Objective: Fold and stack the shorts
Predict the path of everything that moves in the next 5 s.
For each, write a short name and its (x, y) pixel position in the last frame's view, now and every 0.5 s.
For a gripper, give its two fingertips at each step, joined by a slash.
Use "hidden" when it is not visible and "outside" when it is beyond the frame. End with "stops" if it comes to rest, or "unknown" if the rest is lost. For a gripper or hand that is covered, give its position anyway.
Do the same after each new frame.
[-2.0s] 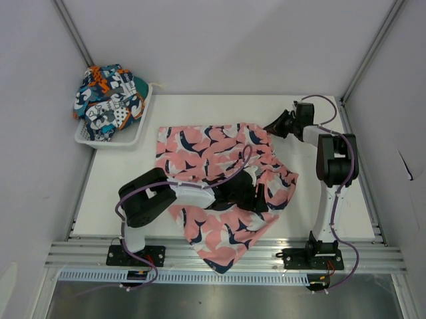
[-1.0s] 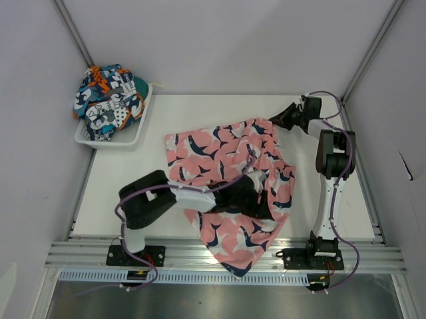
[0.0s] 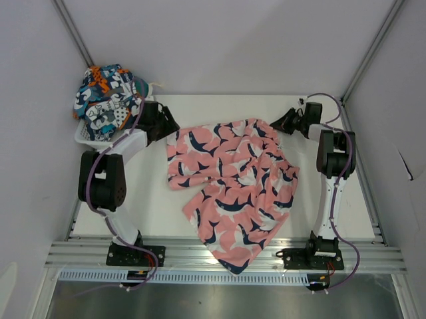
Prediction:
pink shark-print shorts: (236, 187) (236, 187) (236, 187) (236, 187) (236, 187) (237, 187) (242, 181) (245, 178) stops
robot's left gripper: (167, 134)/(178, 128) (166, 126)/(177, 119) (171, 126)/(181, 121) (176, 127)/(182, 124) (179, 128)/(180, 128) (177, 129)/(177, 129) (179, 129)/(179, 129) (171, 130)/(183, 121) (178, 126)/(196, 118) (213, 175)/(235, 180) (226, 206)/(246, 220)
robot's right gripper: (271, 126)/(271, 126) (277, 128)/(277, 128) (278, 127)/(278, 127) (279, 128)/(279, 128) (279, 127)/(279, 127) (282, 130)/(282, 130) (286, 127)/(286, 127) (288, 103)/(297, 113) (309, 130)/(321, 141) (307, 155)/(314, 161) (302, 162)/(302, 162)

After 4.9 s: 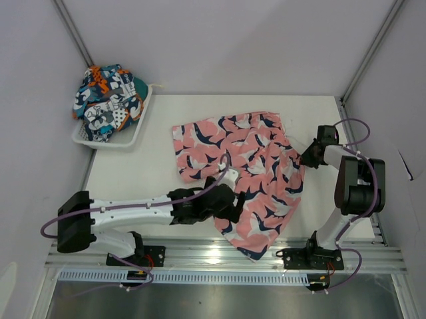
pink shark-print shorts: (246, 177) (246, 177) (246, 177) (245, 177) (242, 175) (247, 184) (255, 173) (253, 159) (247, 150) (245, 145) (244, 145)
robot's left gripper: (220, 199)/(241, 210) (249, 229)/(266, 247) (255, 244)/(267, 261) (259, 248)/(264, 255) (251, 250)/(251, 250) (277, 269)/(277, 269) (257, 202)/(257, 202) (221, 156)/(221, 156) (202, 135)/(202, 135) (191, 138)/(191, 138) (180, 154)/(192, 148)
robot's right gripper: (302, 161)/(303, 162) (302, 161)/(302, 161) (302, 161)/(302, 161) (302, 161)/(302, 161) (303, 161)/(303, 161) (314, 163)/(314, 163) (322, 135)/(322, 135) (317, 119)/(317, 119) (305, 104)/(306, 105) (289, 93)/(289, 94) (276, 90)/(284, 104)

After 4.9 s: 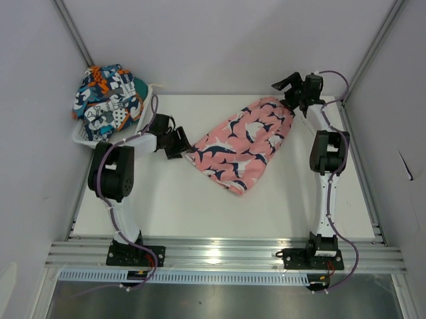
pink shark-print shorts: (244, 145) (244, 145) (244, 145) (240, 147) (226, 163) (201, 185) (186, 198) stops
robot's left gripper: (182, 156)/(192, 151) (175, 154)/(188, 148) (185, 160)/(198, 156) (184, 169)/(197, 166) (181, 175)/(195, 172) (185, 169)/(199, 167) (207, 174)/(220, 175) (219, 181)/(229, 182) (223, 181)/(232, 184) (228, 184)/(237, 188) (230, 184)/(238, 187)
robot's right gripper: (274, 86)/(281, 101) (292, 92)/(303, 105) (285, 108)/(294, 120) (286, 115)/(287, 116) (284, 150)/(284, 150) (242, 195)/(261, 200) (255, 185)/(272, 192) (245, 183)/(258, 191) (243, 174)/(254, 183) (247, 176)/(250, 179) (247, 190)/(247, 190)

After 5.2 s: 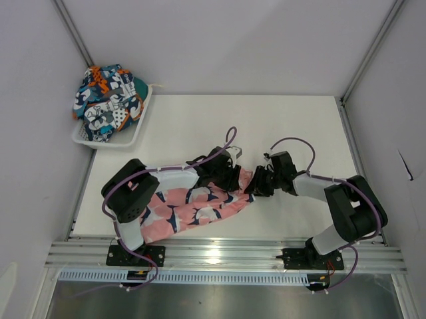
pink shark-print shorts: (186, 201) (186, 201) (186, 201) (186, 201) (184, 200) (182, 200) (186, 198) (206, 190) (215, 187) (215, 185) (215, 183)
robot's left gripper: (230, 184)/(238, 188) (231, 184)/(239, 188) (232, 186)/(239, 190) (233, 186)/(240, 190) (233, 189)/(239, 192) (234, 189)/(239, 192) (233, 189)/(238, 193) (211, 175)/(219, 177) (213, 181)/(218, 180) (225, 187)/(229, 187) (230, 182)/(234, 181)
robot's right gripper: (245, 192)/(249, 194) (252, 185)/(266, 192) (244, 175)/(256, 183) (241, 175)/(252, 182) (240, 183)/(248, 190) (234, 186)/(239, 189) (238, 186)/(239, 187) (269, 174)/(270, 174) (273, 174)/(274, 174) (268, 163)/(269, 164) (244, 162)/(245, 163)

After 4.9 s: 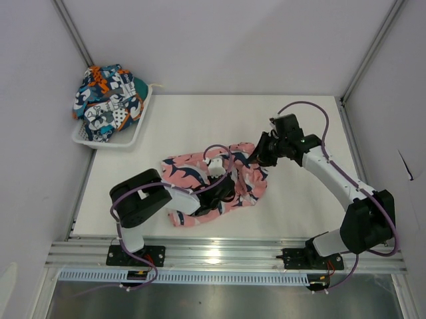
pink shark-print shorts: (214, 184) (217, 180) (222, 178) (222, 177) (224, 178) (226, 179) (227, 181) (224, 185) (220, 188) (216, 192) (214, 191)
robot's left gripper: (230, 182)/(233, 182) (231, 182)/(234, 182) (216, 175)/(224, 174) (231, 192)/(233, 193) (247, 206)/(247, 206) (245, 203)/(245, 203) (190, 178)/(200, 176) (180, 202)/(190, 198) (183, 199)/(191, 197) (183, 200)/(190, 198) (184, 201)/(189, 200)
robot's right gripper: (247, 162)/(248, 163) (243, 148)/(244, 149) (256, 146)/(257, 146) (256, 146)/(257, 147) (255, 148)/(256, 148) (258, 144)/(259, 145) (264, 147)/(265, 147) (251, 152)/(252, 152) (230, 164)/(231, 164) (209, 171)/(210, 171) (200, 181)/(201, 181)

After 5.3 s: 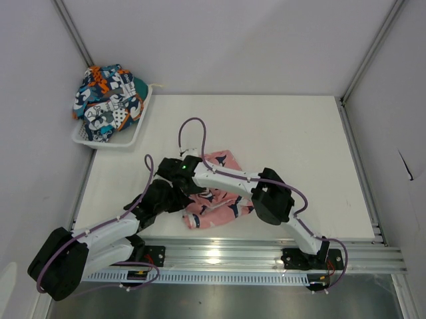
pink shark-print shorts: (214, 189) (213, 190) (212, 190) (212, 190) (212, 190) (212, 190) (211, 193) (209, 195) (208, 199) stops
robot's left gripper: (184, 201)/(189, 200) (184, 202)/(189, 200) (184, 202)/(189, 200) (184, 202)/(189, 200) (182, 203)/(187, 202) (183, 186)/(188, 185) (177, 184)/(189, 179) (183, 187)/(193, 183) (185, 187)/(194, 183) (187, 185)/(191, 183) (190, 183)/(190, 183)
robot's right gripper: (198, 190)/(199, 189) (194, 192)/(198, 192) (193, 179)/(194, 179) (186, 184)/(203, 185) (196, 163)/(203, 165) (216, 180)/(216, 180) (204, 187)/(204, 187) (196, 203)/(196, 203) (194, 212)/(194, 212) (197, 217)/(197, 217) (224, 189)/(224, 189)

